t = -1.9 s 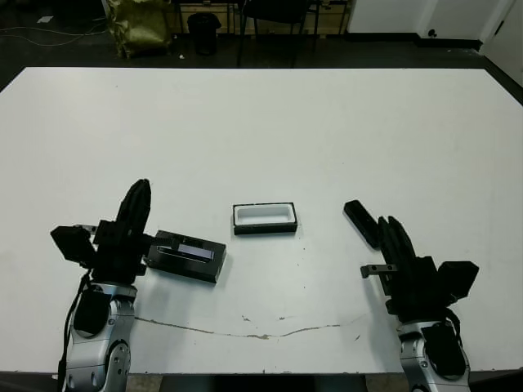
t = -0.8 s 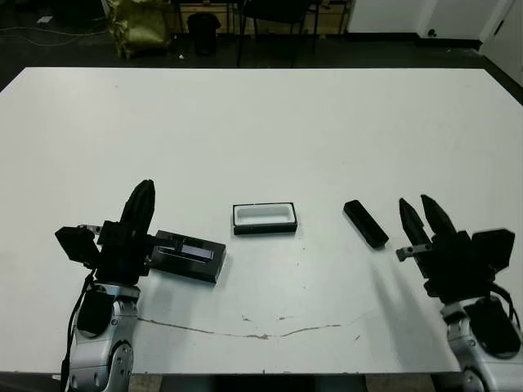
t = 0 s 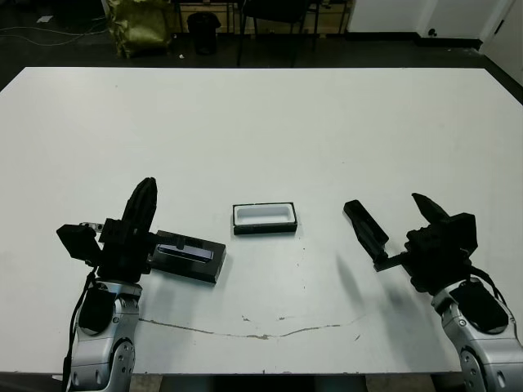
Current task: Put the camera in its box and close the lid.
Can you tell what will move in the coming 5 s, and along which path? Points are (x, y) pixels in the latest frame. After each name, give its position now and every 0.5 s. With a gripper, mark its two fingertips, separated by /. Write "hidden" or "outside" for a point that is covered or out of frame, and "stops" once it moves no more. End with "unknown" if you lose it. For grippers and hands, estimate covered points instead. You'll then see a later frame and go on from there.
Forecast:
slim black camera: (366, 224) (366, 224) (366, 224) (366, 224) (364, 225) (361, 225) (367, 225) (342, 167) (302, 173) (274, 182) (272, 198)
right gripper: (354, 219)/(412, 194) (360, 221)/(395, 206) (356, 222)/(395, 207) (349, 230)/(379, 216) (343, 222)/(364, 211) (346, 224)/(362, 212) (351, 227)/(368, 211) (327, 177)/(335, 154) (290, 186)/(292, 161) (265, 196)/(263, 171) (264, 212)/(260, 188)

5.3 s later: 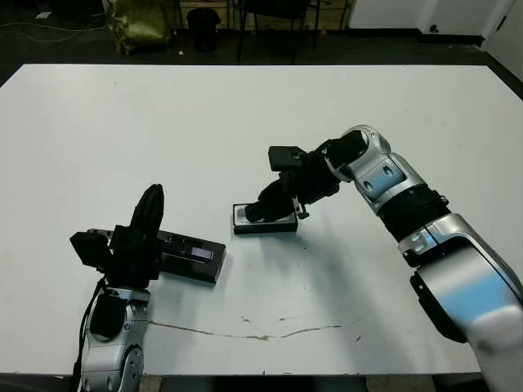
slim black camera: (270, 207) (265, 208) (266, 210) (266, 209) (262, 210) (264, 185) (261, 194) (262, 198) (260, 205) stops
left gripper: (154, 185)/(160, 185) (154, 185)/(161, 185) (155, 185)/(162, 186) (157, 186)/(163, 186) (157, 186)/(163, 187) (163, 188)/(168, 189) (163, 194)/(169, 194) stops
right gripper: (264, 221)/(258, 198) (258, 222)/(253, 199) (259, 223)/(253, 200) (259, 222)/(253, 200) (257, 223)/(252, 200) (259, 200)/(253, 178) (257, 209)/(249, 187) (260, 213)/(251, 192) (258, 219)/(249, 198) (256, 221)/(247, 199) (257, 222)/(245, 194)

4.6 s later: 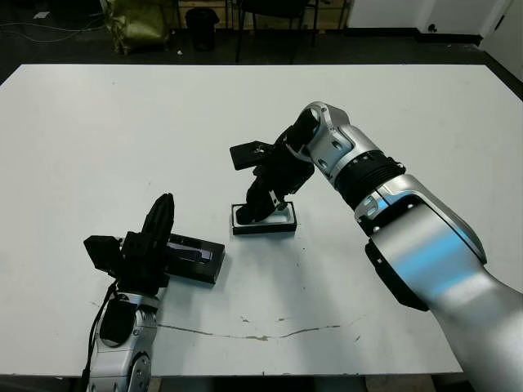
slim black camera: (258, 207) (260, 209) (262, 212) (264, 214) stops
right gripper: (256, 221)/(247, 199) (257, 222)/(244, 193) (259, 222)/(242, 187) (260, 223)/(239, 180) (257, 195)/(247, 143) (276, 137)/(297, 100) (281, 161)/(286, 154) (280, 173)/(284, 166) (277, 193)/(282, 187) (274, 215)/(279, 207) (292, 207)/(297, 200)

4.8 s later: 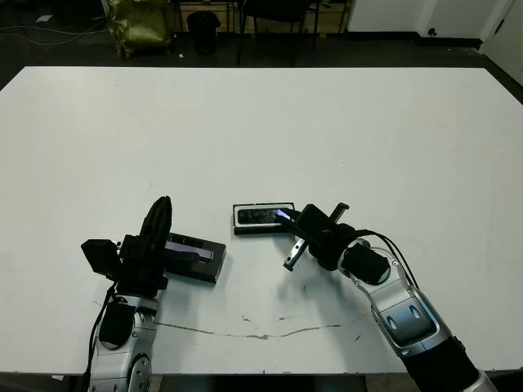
left gripper: (163, 197)/(168, 197) (155, 192)/(161, 192) (147, 186)/(153, 186) (162, 178)/(166, 194) (177, 170)/(179, 201) (189, 169)/(187, 213) (188, 190)/(173, 240) (187, 212)/(159, 268) (186, 222)/(163, 275) (187, 228)/(164, 280) (186, 235)/(163, 286)
right gripper: (275, 216)/(280, 208) (316, 193)/(322, 188) (356, 171)/(364, 167) (363, 181)/(371, 178) (370, 192)/(378, 188) (376, 200)/(384, 197) (376, 202)/(385, 199) (377, 204)/(385, 202) (377, 205)/(385, 203) stops

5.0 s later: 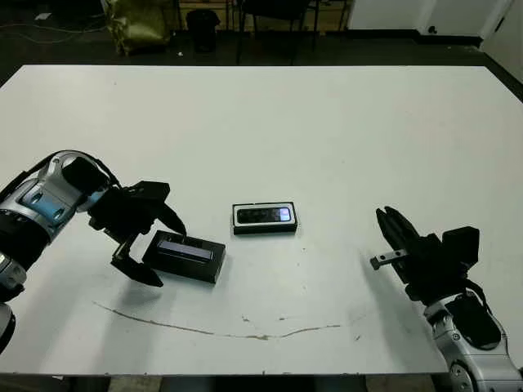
black box lid: (185, 256) (188, 255) (191, 253) (190, 242) (182, 198) (215, 180) (246, 183) (250, 184) (257, 179) (267, 184) (269, 192)
left gripper: (186, 235)/(163, 286) (184, 236)/(167, 280) (183, 236)/(171, 274) (177, 228)/(171, 260) (164, 185)/(163, 218) (195, 168)/(194, 201) (225, 169)/(226, 202) (231, 168)/(234, 202) (238, 161)/(240, 197) (247, 163)/(248, 198) (252, 170)/(253, 204)
right gripper: (378, 209)/(386, 207) (377, 210)/(385, 207) (376, 211)/(384, 208) (375, 212)/(383, 209) (373, 212)/(381, 210) (371, 214)/(379, 211) (369, 214)/(378, 212) (369, 216)/(377, 214) (366, 216)/(374, 214) stops

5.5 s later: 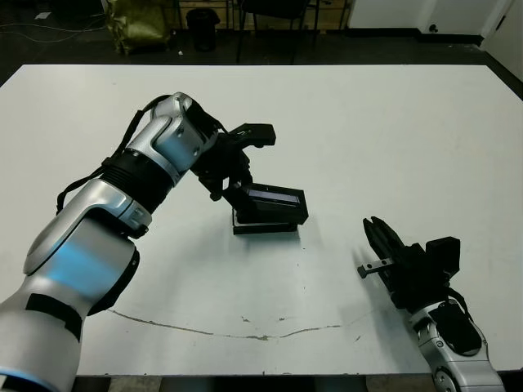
black box lid: (271, 203) (270, 205) (270, 206) (269, 208) (273, 213) (275, 209) (272, 205) (268, 206) (267, 207) (265, 209) (263, 211)
left gripper: (253, 181)/(256, 215) (253, 183)/(256, 217) (253, 184)/(255, 218) (251, 187)/(254, 221) (253, 194)/(256, 228) (257, 189)/(256, 223) (257, 184)/(254, 218) (253, 187)/(251, 221) (252, 188)/(250, 221) (249, 191)/(247, 225) (246, 195)/(243, 228)

